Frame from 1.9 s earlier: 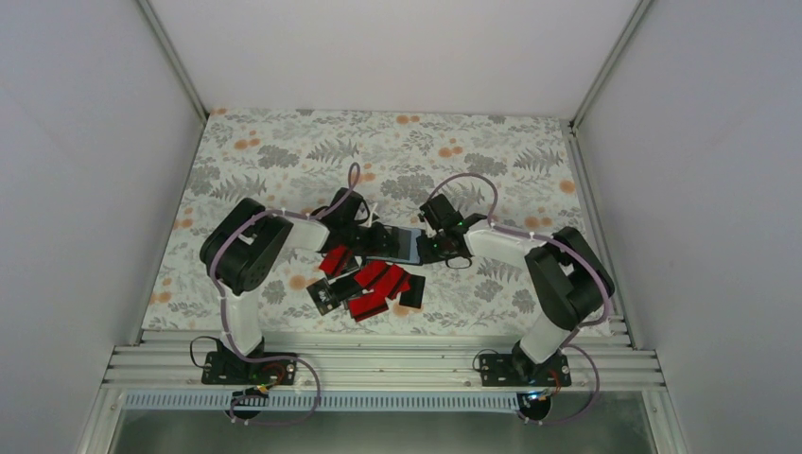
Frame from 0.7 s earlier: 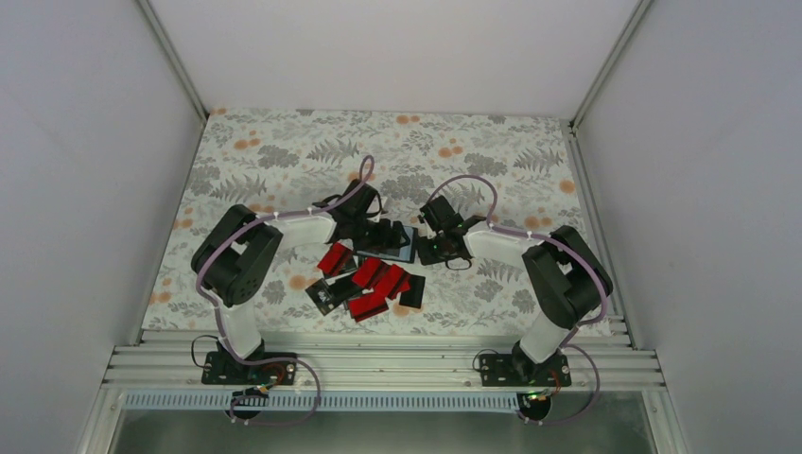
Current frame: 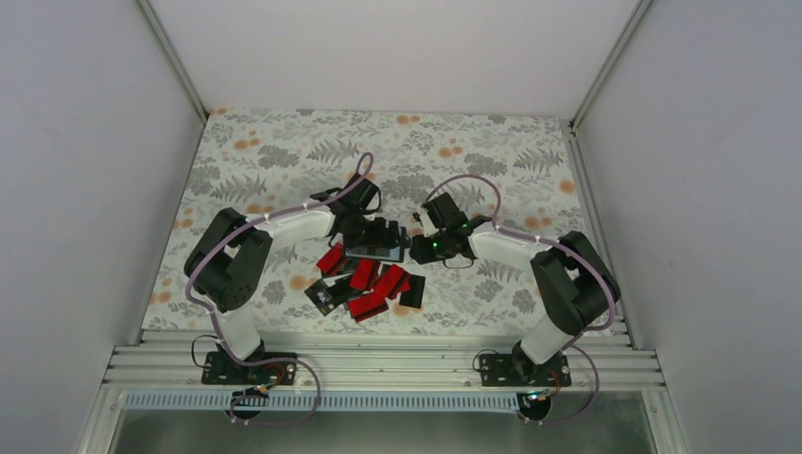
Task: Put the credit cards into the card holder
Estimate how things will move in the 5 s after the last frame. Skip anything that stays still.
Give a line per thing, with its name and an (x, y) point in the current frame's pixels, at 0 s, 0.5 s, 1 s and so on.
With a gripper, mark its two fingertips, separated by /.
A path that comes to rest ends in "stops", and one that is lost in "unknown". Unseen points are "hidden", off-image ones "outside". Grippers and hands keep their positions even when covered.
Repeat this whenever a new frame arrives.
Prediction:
robot's left gripper: (368, 243)/(401, 243) (360, 232)/(392, 236) (366, 238)/(390, 240) (372, 240)/(393, 242) (376, 242)/(396, 243) (369, 235)/(399, 237) (340, 224)/(376, 227) (316, 224)/(352, 228) (315, 245)/(346, 243) (325, 252)/(347, 249) (333, 247)/(353, 244)
robot's right gripper: (411, 253)/(419, 252) (408, 251)/(418, 249) (405, 246)/(415, 245) (407, 247)/(412, 247) (407, 247)/(411, 246) (408, 247)/(413, 246) (407, 234)/(419, 231) (406, 220)/(425, 216) (403, 217)/(424, 213) (399, 230)/(418, 227) (397, 241)/(412, 239)

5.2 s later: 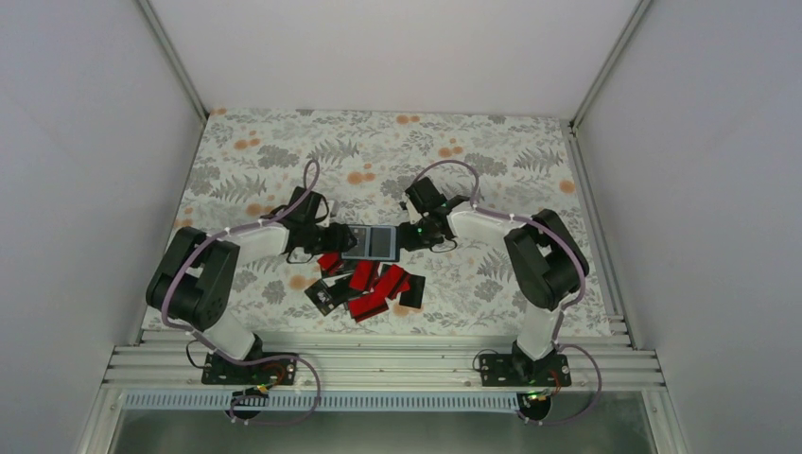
robot's left gripper: (337, 244)/(356, 242) (342, 242)/(360, 239) (344, 237)/(361, 234) (349, 234)/(366, 231) (358, 233)/(374, 231) (369, 232)/(384, 231) (380, 237)/(395, 236) (385, 239)/(399, 237) (366, 226)/(382, 225) (326, 240)/(341, 237) (327, 250)/(341, 247)

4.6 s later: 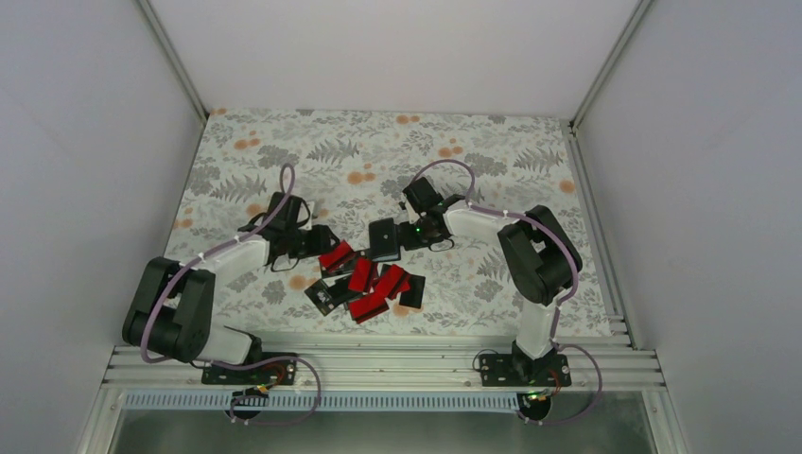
robot's left gripper: (324, 245)/(339, 242) (331, 247)/(345, 244) (357, 240)/(370, 239) (370, 241)/(384, 242) stops
robot's right gripper: (406, 242)/(408, 242) (406, 242)/(408, 242) (406, 241)/(407, 241) (407, 241)/(408, 241) (406, 241)/(410, 240) (401, 230)/(412, 228) (405, 222)/(421, 219) (401, 228)/(412, 227) (401, 237)/(412, 235) stops

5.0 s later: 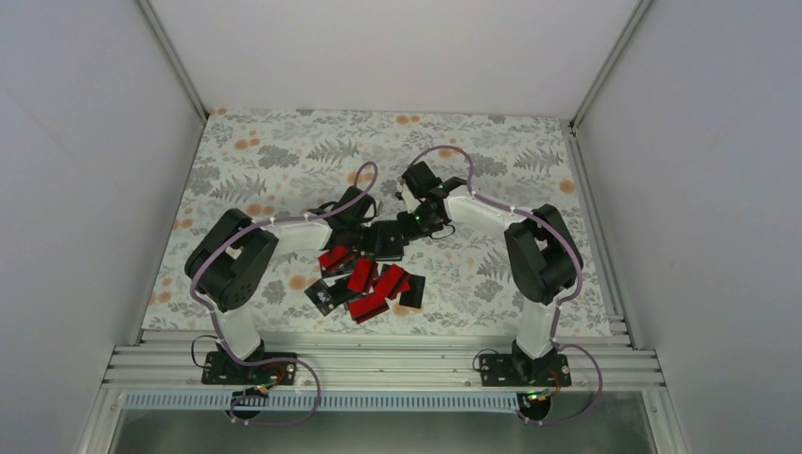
robot's left gripper: (374, 241)/(385, 243) (374, 241)/(385, 243) (374, 241)/(385, 243) (374, 241)/(385, 243) (372, 243)/(386, 245) (371, 235)/(389, 238) (386, 236)/(400, 236) (391, 237)/(400, 237) (394, 238)/(400, 238) stops

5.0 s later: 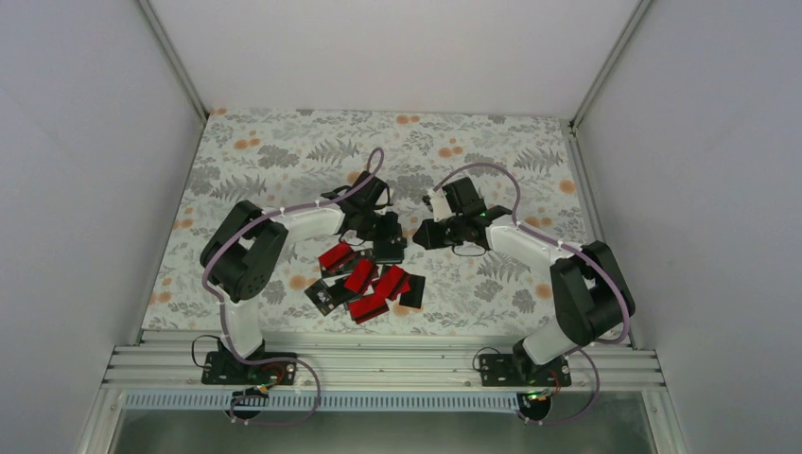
robot's left gripper: (398, 235)/(398, 235) (397, 235)/(397, 235) (396, 235)/(397, 235) (394, 236)/(395, 236) (392, 236)/(392, 236) (391, 236)/(391, 236) (391, 236)/(391, 236) (391, 237)/(391, 238) (388, 243)/(388, 243) (386, 248)/(387, 248) (378, 253)/(385, 256)
robot's right gripper: (415, 238)/(417, 238) (403, 243)/(404, 243) (399, 254)/(401, 254) (401, 255)/(402, 255) (401, 255)/(402, 255) (401, 254)/(402, 254) (401, 254)/(402, 254) (401, 254)/(402, 254) (401, 254)/(402, 254) (404, 253)/(405, 253) (401, 239)/(402, 239)

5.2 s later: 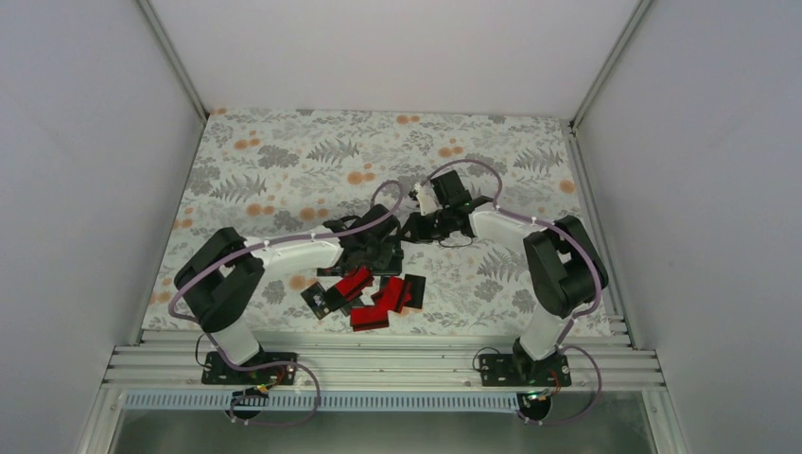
robot's left gripper: (377, 250)/(385, 252) (374, 250)/(384, 252) (381, 252)/(390, 254) (380, 254)/(387, 255) (380, 254)/(386, 255) (381, 253)/(386, 254) (381, 252)/(386, 252) (381, 252)/(386, 253) (361, 228)/(379, 230) (323, 167)/(362, 170) (272, 155)/(318, 161)
robot's right gripper: (399, 236)/(400, 236) (399, 247)/(400, 247) (396, 254)/(397, 254) (394, 254)/(395, 254) (392, 254)/(393, 254) (391, 251)/(392, 252) (390, 249)/(392, 249) (391, 250)/(392, 250) (376, 234)/(385, 232) (405, 155)/(439, 152) (453, 142)/(493, 142)

